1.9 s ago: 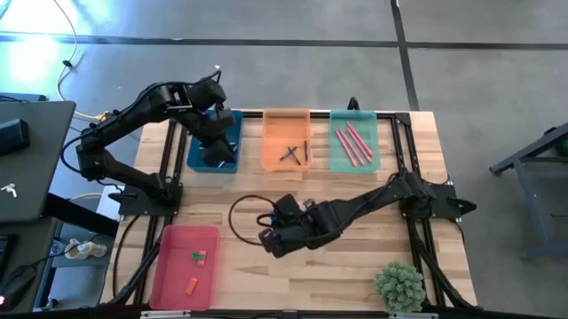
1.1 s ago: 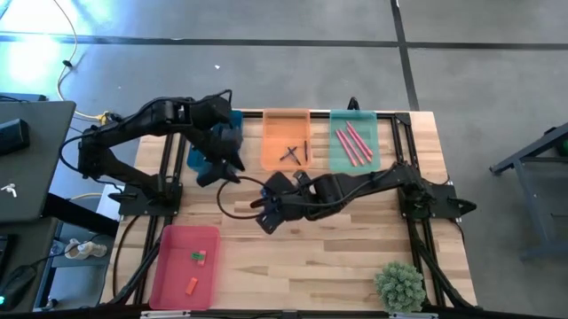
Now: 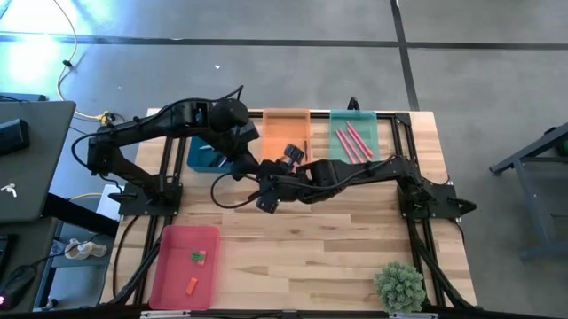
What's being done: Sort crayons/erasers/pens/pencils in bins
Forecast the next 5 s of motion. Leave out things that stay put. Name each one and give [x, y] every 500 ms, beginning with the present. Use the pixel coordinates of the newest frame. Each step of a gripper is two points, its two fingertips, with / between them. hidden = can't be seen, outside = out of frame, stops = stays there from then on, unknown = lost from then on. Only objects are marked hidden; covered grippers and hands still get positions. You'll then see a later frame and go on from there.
robot's left gripper: [258, 165]/[261, 173] [259, 167]/[262, 173] [260, 169]/[261, 170] [260, 169]/[261, 170] [259, 163]/[259, 164] [231, 176]/[231, 177] [201, 209]/[201, 210] [187, 244]/[187, 244] [181, 264]/[181, 265] [181, 264]/[181, 267] [182, 267]/[181, 274]
robot's right gripper: [264, 173]/[266, 169] [262, 172]/[264, 168] [262, 172]/[264, 168] [262, 173]/[265, 167] [264, 175]/[270, 161] [280, 165]/[287, 151] [285, 157]/[293, 143] stops

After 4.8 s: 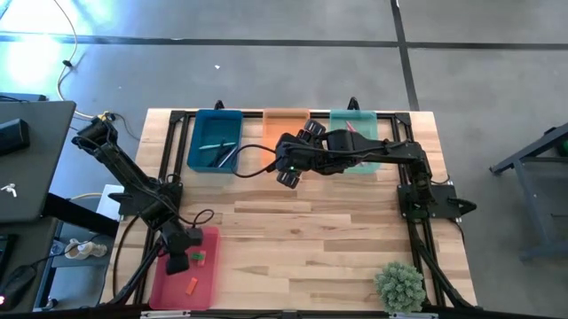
robot's left gripper: [180, 264]/[181, 270] [188, 264]/[187, 270] [216, 227]/[211, 234] [209, 190]/[208, 194] [203, 179]/[203, 179] [210, 190]/[210, 190] [217, 199]/[217, 199] [221, 190]/[221, 190] stops
robot's right gripper: [285, 156]/[292, 142] [285, 156]/[292, 142] [276, 155]/[283, 141] [274, 144]/[283, 130] [282, 131]/[292, 119] [289, 125]/[300, 112] [326, 117]/[338, 104] [367, 115]/[379, 104] [374, 136]/[383, 126] [362, 163]/[365, 153] [357, 178]/[359, 169]

